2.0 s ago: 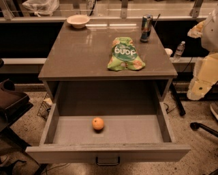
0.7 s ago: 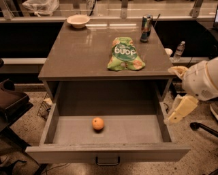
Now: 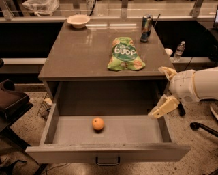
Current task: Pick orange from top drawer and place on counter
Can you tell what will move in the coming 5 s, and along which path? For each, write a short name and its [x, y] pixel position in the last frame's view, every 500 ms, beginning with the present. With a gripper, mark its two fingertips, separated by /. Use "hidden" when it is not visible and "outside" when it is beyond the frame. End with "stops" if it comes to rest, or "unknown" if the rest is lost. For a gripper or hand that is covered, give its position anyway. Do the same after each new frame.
orange: [98, 123] [98, 123] [98, 123] [98, 123] [98, 123] [98, 123] [98, 123] [98, 123] [95, 125] [95, 124] [94, 119]
robot gripper: [149, 116]/[159, 69] [146, 119]/[155, 72] [135, 122]/[143, 79] [118, 126]/[127, 85] [111, 129]/[119, 89] [107, 131]/[114, 92] [99, 137]/[105, 97] [92, 135]/[95, 111] [88, 133]/[89, 121] [89, 131]/[89, 120] [88, 127]/[88, 116]

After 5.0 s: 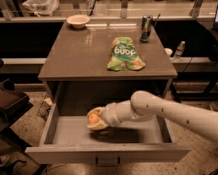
orange: [94, 119] [92, 94] [88, 72] [83, 57] [75, 50] [74, 50] [74, 44] [75, 35] [79, 32] [83, 33] [85, 35]
robot gripper: [88, 127]/[88, 116] [83, 101]/[85, 91] [78, 79]/[82, 69] [72, 63]/[77, 54] [64, 55]/[69, 48] [63, 55]/[69, 48] [64, 48]/[69, 42] [66, 37]/[72, 32] [71, 33]/[76, 29] [75, 33]/[81, 29] [77, 35]/[83, 31]

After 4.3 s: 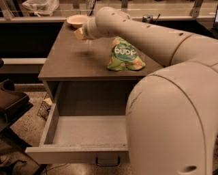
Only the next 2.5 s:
orange: [83, 33] [84, 34] [86, 36] stops
robot gripper: [74, 33]/[80, 29] [76, 34]/[82, 31] [78, 36]/[84, 32] [80, 37]/[85, 33] [80, 37]/[85, 33] [76, 40]/[89, 31]

